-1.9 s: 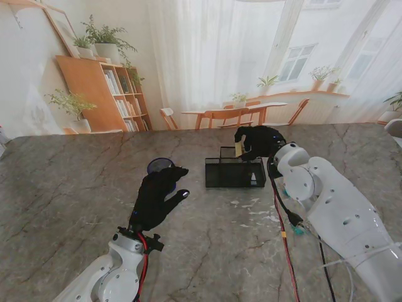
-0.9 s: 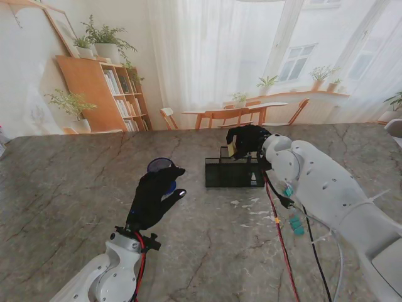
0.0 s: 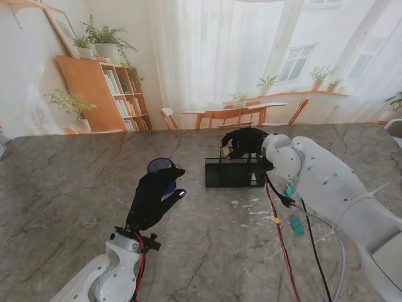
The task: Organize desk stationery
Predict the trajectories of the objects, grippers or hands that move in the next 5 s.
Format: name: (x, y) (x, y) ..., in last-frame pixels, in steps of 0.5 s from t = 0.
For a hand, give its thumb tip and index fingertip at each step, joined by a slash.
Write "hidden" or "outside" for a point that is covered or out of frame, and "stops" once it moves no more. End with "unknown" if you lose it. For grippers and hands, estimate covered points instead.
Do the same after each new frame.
yellow binder clip: (226, 151) (227, 151) (235, 162) (238, 167) stops
left black-gloved robot hand: (184, 193)/(184, 171) (185, 193)/(185, 171) (186, 193)/(186, 171) (186, 193)/(186, 171) (188, 193)/(188, 172) (189, 194)/(189, 171) (192, 195)/(193, 172) (194, 195)/(194, 173) (195, 195)/(195, 173) (197, 196)/(197, 174) (198, 196)/(199, 174)
right black-gloved robot hand: (229, 157)/(223, 145) (229, 156)/(223, 144) (230, 156)/(223, 140) (236, 151)/(226, 130) (262, 171)/(254, 146) (291, 218)/(283, 195) (303, 243)/(286, 213) (298, 239)/(282, 211) (297, 236)/(283, 210) (298, 234)/(284, 210) (298, 231)/(286, 210)

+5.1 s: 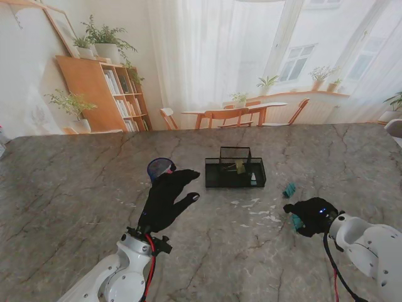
teal binder clip: (297, 222) (298, 222) (297, 224) (288, 221) (273, 194) (256, 163) (238, 150) (231, 150) (232, 149) (232, 152) (235, 155)
left black-gloved robot hand: (199, 196)/(199, 174) (199, 196)/(200, 174) (199, 196)/(199, 174) (197, 196)/(197, 173) (194, 195)/(195, 173) (192, 193)/(192, 172) (190, 192)/(190, 171) stops
right black-gloved robot hand: (298, 231)/(286, 210) (296, 231)/(290, 213) (294, 233)/(291, 217) (285, 229)/(283, 216) (270, 201)/(270, 189) (251, 170)/(253, 158) (233, 156)/(235, 147) (225, 157)/(229, 147) (226, 155)/(231, 146) (224, 157)/(232, 147) (225, 157)/(233, 143)

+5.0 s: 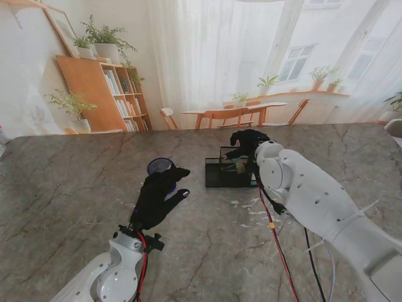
teal binder clip: (235, 155) (235, 155) (234, 155) (231, 164) (229, 169) stops
left black-gloved robot hand: (188, 193)/(189, 172) (188, 193)/(189, 172) (190, 193)/(190, 172) (191, 193)/(191, 172) (192, 193)/(193, 172) (194, 193)/(195, 172) (197, 194)/(199, 173) (200, 195)/(202, 175) stops
right black-gloved robot hand: (225, 157)/(233, 143) (224, 155)/(232, 138) (224, 152)/(232, 135) (227, 144)/(233, 126) (248, 153)/(249, 132) (278, 179)/(277, 155) (285, 197)/(286, 171) (283, 197)/(287, 174) (281, 194)/(287, 178) (282, 193)/(288, 179) (284, 194)/(288, 181)

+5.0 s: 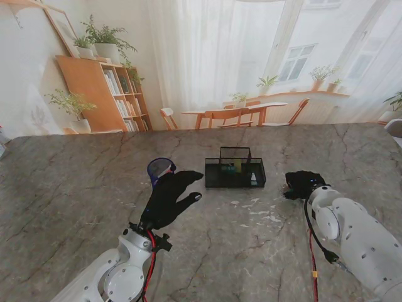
teal binder clip: (290, 187) (292, 187) (288, 169) (265, 156) (242, 144) (237, 142) (235, 141) (234, 141) (234, 144) (230, 156) (228, 158)
left black-gloved robot hand: (200, 196)/(202, 176) (199, 195)/(201, 175) (196, 194)/(197, 174) (194, 194)/(195, 173) stops
right black-gloved robot hand: (284, 194)/(288, 181) (283, 196)/(291, 184) (276, 177)/(286, 167) (253, 165)/(263, 156) (230, 152)/(239, 144) (225, 150)/(234, 141) (223, 148)/(233, 140) (222, 148)/(231, 140) (221, 149)/(231, 139) (222, 150)/(233, 137) (222, 148)/(233, 134)

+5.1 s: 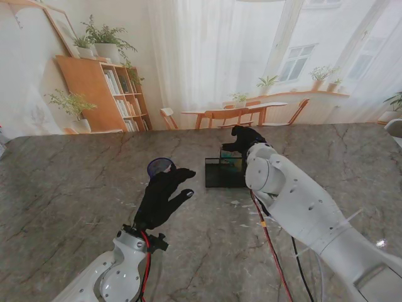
blue mesh pen cup: (162, 176) (162, 176) (162, 176) (162, 176) (162, 176) (162, 176) (162, 176) (157, 178) (151, 181) (146, 183) (136, 187)
left black-gloved robot hand: (192, 193)/(195, 174) (192, 193)/(194, 173) (191, 194)/(193, 173) (192, 193)/(192, 160) (186, 194)/(186, 154) (177, 183)/(176, 149) (170, 179)/(169, 149) (164, 184)/(164, 153) (158, 189)/(159, 158) (151, 195)/(153, 163) (141, 201)/(145, 168)
right black-gloved robot hand: (222, 147)/(233, 133) (222, 135)/(230, 118) (223, 151)/(229, 123) (234, 177)/(239, 150) (240, 192)/(244, 166) (240, 191)/(243, 166) (239, 191)/(243, 166) stops

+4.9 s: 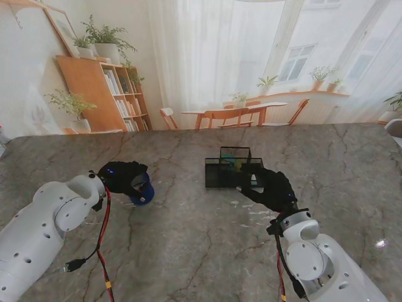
blue mesh pen cup: (138, 187) (129, 190) (116, 194) (106, 197) (101, 198) (104, 201) stops
left black-gloved robot hand: (143, 200)/(147, 167) (133, 204)/(139, 171) (119, 209)/(128, 176) (111, 211)/(119, 177) (107, 211)/(112, 178) (112, 208)/(117, 179) (113, 203)/(119, 174) (116, 194)/(121, 160) (156, 166)/(162, 129) (201, 161)/(208, 129) (218, 162)/(224, 135)
right black-gloved robot hand: (237, 188)/(242, 167) (237, 188)/(242, 167) (239, 188)/(242, 167) (239, 189)/(243, 167) (238, 189)/(242, 169) (238, 190)/(242, 169) (238, 190)/(242, 169) (238, 190)/(242, 169) (241, 188)/(245, 167) (249, 188)/(253, 166) (255, 190)/(261, 165)

